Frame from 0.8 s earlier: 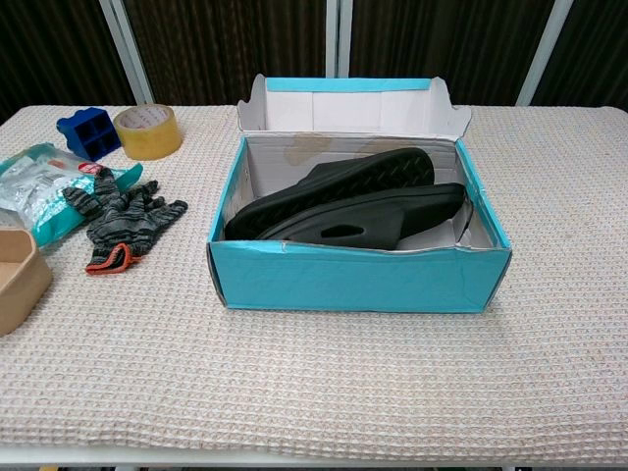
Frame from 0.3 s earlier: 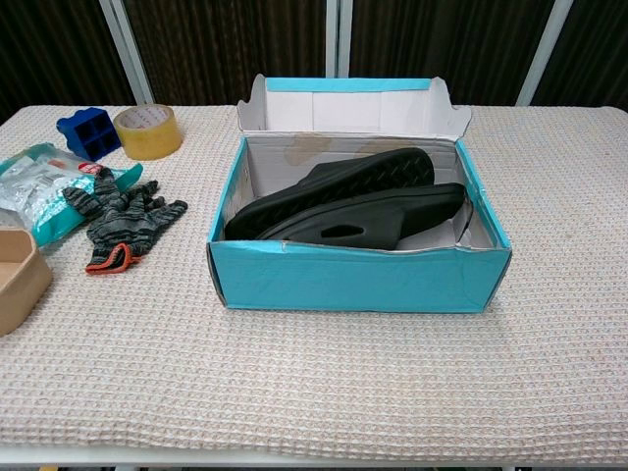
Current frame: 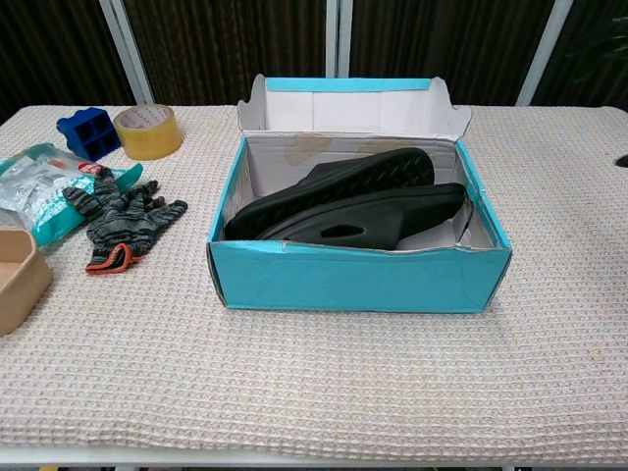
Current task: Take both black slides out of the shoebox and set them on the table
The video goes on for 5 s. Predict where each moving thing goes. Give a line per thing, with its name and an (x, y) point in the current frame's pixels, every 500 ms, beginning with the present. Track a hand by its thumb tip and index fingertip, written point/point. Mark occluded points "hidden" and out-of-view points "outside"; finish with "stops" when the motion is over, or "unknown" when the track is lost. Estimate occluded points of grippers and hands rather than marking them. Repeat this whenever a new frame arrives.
black slide sandal: (359, 222) (359, 222) (344, 220) (335, 214) (389, 150) (511, 94) (563, 138) (565, 188) (559, 204) stops
black slide sandal: (332, 195) (332, 195) (323, 197) (317, 200) (329, 206) (337, 210) stops
turquoise cardboard shoebox: (357, 206) (357, 206) (350, 208) (346, 209) (360, 213) (368, 215) stops
left robot hand: outside outside outside outside outside outside outside outside outside (226, 163)/(271, 99) (270, 214)/(311, 138)
right robot hand: (616, 163)/(573, 80) (425, 220)/(372, 153) (398, 229)/(329, 172) (381, 232)/(299, 187) (444, 165)/(354, 109) (572, 112)/(493, 38) (599, 145)/(547, 86) (584, 162)/(544, 99) (579, 142)/(537, 52) outside outside

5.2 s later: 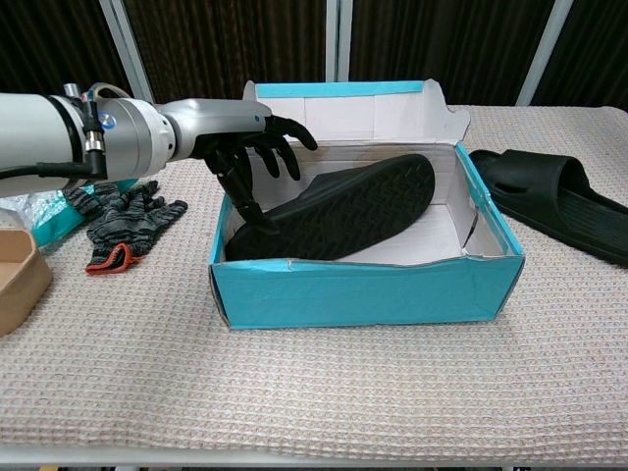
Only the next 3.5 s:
black slide sandal: (333, 211) (333, 211) (339, 209) (339, 186) (292, 66) (104, 93) (104, 161) (134, 169)
left robot hand: (277, 231)/(315, 148) (294, 245)/(329, 166) (311, 249)/(330, 175) (309, 209)/(314, 159) (247, 93)/(254, 32) (53, 106)/(71, 58) (78, 166)/(69, 120) (38, 159)/(43, 83)

